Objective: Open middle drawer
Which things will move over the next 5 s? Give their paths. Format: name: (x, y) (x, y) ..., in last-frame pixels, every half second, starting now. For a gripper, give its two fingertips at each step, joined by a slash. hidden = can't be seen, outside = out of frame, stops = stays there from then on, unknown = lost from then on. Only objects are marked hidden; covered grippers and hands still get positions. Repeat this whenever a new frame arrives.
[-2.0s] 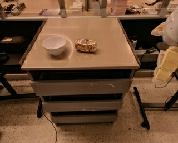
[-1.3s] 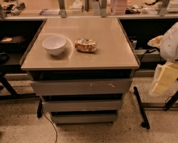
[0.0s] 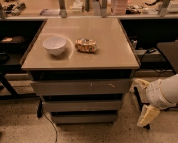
robot gripper: (135, 80)/(139, 125) (129, 88)/(132, 128) (123, 96)/(126, 132) (120, 97)/(122, 130) (116, 97)/(119, 128) (111, 96)/(114, 126) (107, 94)/(110, 123) (107, 94)/(109, 121) (107, 94)/(108, 120) (107, 94)/(108, 120) (106, 95)/(107, 118)

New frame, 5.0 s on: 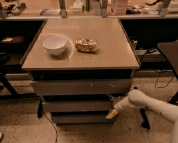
gray wooden drawer: (83, 103) (82, 105) (82, 108) (82, 108) (82, 108) (82, 109) (82, 111) (81, 113) (81, 115) (82, 116) (82, 117)
robot gripper: (106, 95)/(107, 118) (106, 100)/(106, 114) (107, 106)/(107, 115) (107, 106)/(107, 115) (107, 106)/(107, 115) (107, 107)/(108, 119) (109, 110)/(110, 124) (110, 117)/(111, 125) (111, 120)/(112, 128) (112, 122)/(114, 131) (113, 123)/(114, 132)

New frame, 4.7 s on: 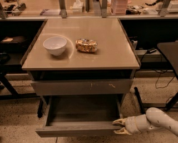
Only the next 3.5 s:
gray wooden drawer: (82, 116) (82, 117) (82, 117) (82, 119) (82, 121) (83, 122) stops
robot gripper: (113, 123)/(114, 132) (113, 123)/(114, 132) (113, 125)/(115, 134) (115, 127)/(116, 137) (117, 132)/(118, 141) (119, 135)/(121, 142) stops

